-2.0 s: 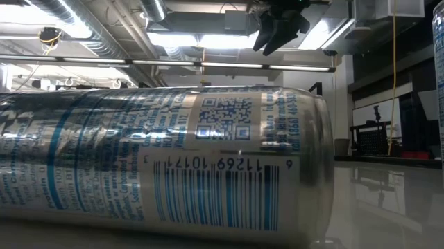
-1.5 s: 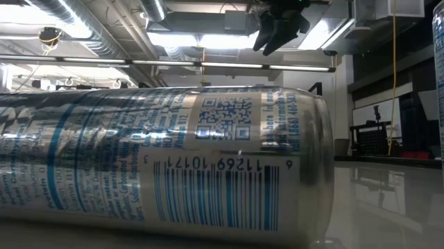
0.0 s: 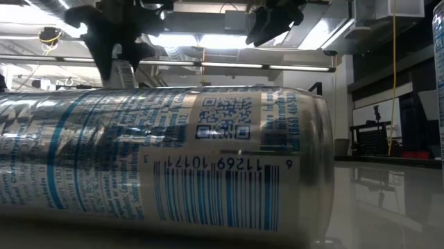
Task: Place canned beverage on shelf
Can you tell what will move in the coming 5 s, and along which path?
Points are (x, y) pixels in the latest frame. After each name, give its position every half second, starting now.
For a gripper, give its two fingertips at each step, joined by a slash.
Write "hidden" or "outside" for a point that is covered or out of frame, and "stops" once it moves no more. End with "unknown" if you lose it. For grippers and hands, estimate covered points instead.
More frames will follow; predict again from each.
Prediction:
silver and blue beverage can: (123, 95) (112, 92) (99, 104) (93, 112) (98, 114) (114, 116) hidden hidden hidden hidden hidden
robot's left gripper: (128, 85)/(110, 79) (126, 79)/(95, 75) (121, 78)/(90, 76) (110, 95)/(79, 94) (116, 95)/(83, 95) (130, 95)/(92, 98) (132, 95)/(95, 98) (140, 94)/(116, 86) (145, 105)/(109, 105) (146, 133)/(104, 138) (132, 128)/(96, 136)

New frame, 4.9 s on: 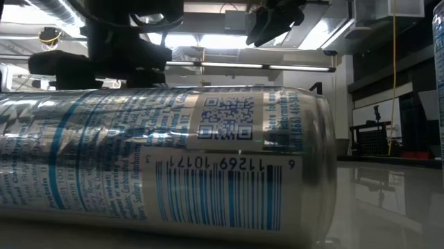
robot's left gripper: (135, 130)/(97, 137) (126, 125)/(92, 135) (143, 125)/(112, 136) (123, 127)/(89, 136) (137, 130)/(101, 136) (157, 133)/(126, 140) (148, 156)/(114, 166) (161, 156)/(141, 162) (241, 107)/(244, 102) (265, 66)/(267, 49) (270, 37)/(266, 12)
robot's right gripper: (255, 45)/(247, 44) (255, 45)/(247, 44) (255, 45)/(247, 44) (255, 45)/(247, 44) (255, 45)/(247, 44) (255, 45)/(247, 44) (255, 45)/(247, 44) (255, 45)/(247, 44) (267, 40)/(260, 40) (274, 16)/(264, 25) outside

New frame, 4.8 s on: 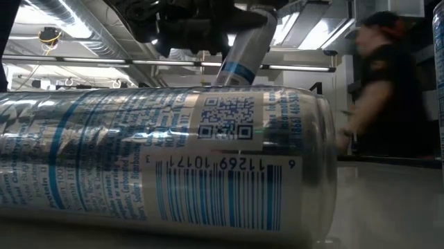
silver and blue beverage can: (245, 52) (248, 39) (248, 34) (247, 31) (246, 28) (244, 36) (247, 37) (253, 42) (266, 60) (280, 79) (299, 100)
robot's left gripper: (268, 46)/(265, 23) (271, 26)/outside (272, 15)/outside (272, 14)/outside (272, 14)/outside (274, 22)/outside (274, 27)/outside (268, 32)/outside (256, 56)/(248, 20) (219, 61)/(217, 42) (188, 44)/(185, 26)
robot's right gripper: outside/(260, 2) outside outside outside/(243, 5) (265, 3)/(244, 12) (263, 6)/(242, 14) (266, 7)/(244, 16) (271, 16)/(250, 24) (280, 36)/(264, 45) (278, 59)/(282, 70) (287, 84)/(304, 90)

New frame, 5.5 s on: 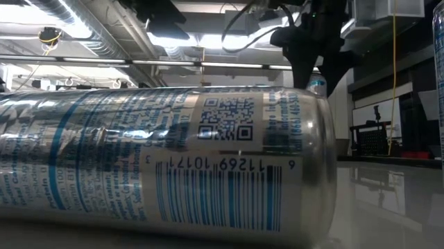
silver and blue beverage can: (314, 113) (309, 111) (302, 112) (295, 112) stops
robot's right gripper: (300, 98)/(320, 102) (291, 96)/(317, 103) (287, 94)/(314, 103) (275, 78)/(303, 90) (268, 54)/(288, 67) (274, 55)/(280, 67) (282, 64)/(285, 75) (283, 64)/(284, 75) (283, 64)/(284, 75) (282, 71)/(283, 80) (287, 93)/(285, 98)

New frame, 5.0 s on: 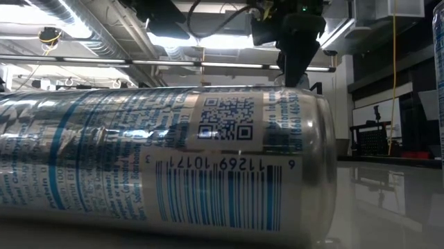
silver and blue beverage can: (292, 112) (290, 105) (283, 85) (284, 85) (291, 103) (293, 112) stops
robot's right gripper: (287, 93)/(285, 98) (286, 93)/(285, 96) (279, 58)/(278, 66) (283, 67)/(283, 71) (289, 81)/(290, 84) (289, 94)/(289, 95) (290, 94)/(290, 95) (290, 94)/(290, 95) (282, 77)/(284, 79) (271, 38)/(273, 47) outside/(266, 18)

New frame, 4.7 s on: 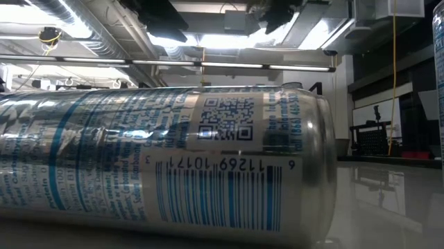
robot's left gripper: (187, 41)/(188, 29) (186, 44)/(190, 26) (186, 44)/(190, 26) (186, 42)/(191, 16) (186, 33)/outside (185, 30)/outside (184, 25)/outside (184, 24)/outside (184, 25)/outside stops
robot's right gripper: (267, 21)/(266, 34) outside/(278, 9) outside outside outside outside outside outside outside outside outside

